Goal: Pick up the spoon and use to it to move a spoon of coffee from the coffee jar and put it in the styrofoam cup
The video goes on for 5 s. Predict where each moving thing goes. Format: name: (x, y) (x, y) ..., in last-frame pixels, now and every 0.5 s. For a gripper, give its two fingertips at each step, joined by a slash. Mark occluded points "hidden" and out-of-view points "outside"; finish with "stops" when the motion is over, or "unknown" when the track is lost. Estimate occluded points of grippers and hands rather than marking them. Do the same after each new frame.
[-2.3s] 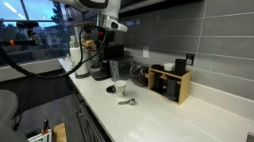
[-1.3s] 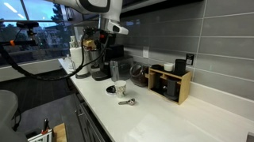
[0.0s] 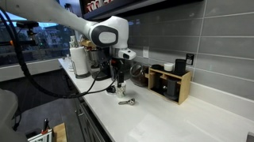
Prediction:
metal coffee spoon: (127, 102) (127, 102) (127, 102) (127, 102) (127, 102) (128, 102) (128, 102) (128, 102) (133, 97) (131, 81) (128, 73)
gripper: (119, 87)/(116, 80) (120, 99)/(116, 90) (121, 106)/(119, 96) (121, 106)/(120, 96) (122, 105)/(122, 96) (123, 105)/(124, 97) (125, 105)/(125, 100) (125, 103)/(125, 102) (130, 101)/(130, 100) (130, 85)/(130, 84) (124, 73)/(124, 73)

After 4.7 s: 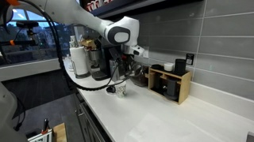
metal coffee spoon: (129, 74) (127, 72) (126, 70) (127, 71) (129, 71) (130, 71) (130, 71) (132, 72) (134, 72) (135, 73) (136, 75)
gripper: (126, 77)/(126, 77) (124, 73)/(124, 73) (124, 73)/(123, 72) (120, 71)/(120, 71) (128, 73)/(127, 73) (130, 73)/(129, 73) (130, 73)/(130, 72) (132, 73)/(132, 73) (135, 72)/(135, 72) (136, 73)/(136, 73) (137, 75)/(136, 75)

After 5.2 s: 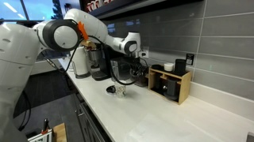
metal coffee spoon: (136, 75) (139, 72) (140, 71) (139, 72) (138, 74) (137, 75) (137, 75) (137, 74) (137, 73) (136, 73) (132, 74)
gripper: (136, 75)/(136, 75) (139, 71)/(139, 71) (141, 72)/(140, 72) (140, 74)/(139, 74) (138, 75)/(138, 75) (137, 75)/(137, 75) (137, 74)/(137, 74) (137, 73)/(136, 72) (137, 70)/(137, 70) (134, 69)/(134, 69) (129, 70)/(129, 70)

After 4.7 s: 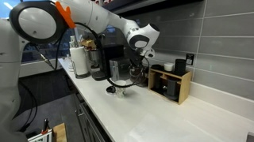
metal coffee spoon: (135, 73) (130, 75) (126, 77) (122, 79) (121, 80) (120, 81) (119, 82) (119, 81) stops
gripper: (132, 69)/(132, 69) (127, 72)/(127, 72) (122, 77)/(121, 77) (116, 79)/(116, 78) (120, 81)/(119, 81) (120, 82)/(120, 82) (118, 83)/(118, 83) (120, 83)/(119, 83) (120, 81)/(120, 81) (119, 80)/(119, 80) (120, 78)/(120, 78)

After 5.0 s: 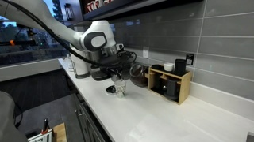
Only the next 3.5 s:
metal coffee spoon: (121, 80) (121, 76) (122, 78) (123, 88) (126, 95) (128, 100) (128, 102) (129, 103)
gripper: (120, 78)/(120, 78) (121, 75)/(121, 75) (123, 77)/(123, 77) (125, 87)/(125, 87) (125, 97)/(125, 96) (126, 100)/(126, 99) (127, 105)/(125, 99) (131, 102)/(126, 91)

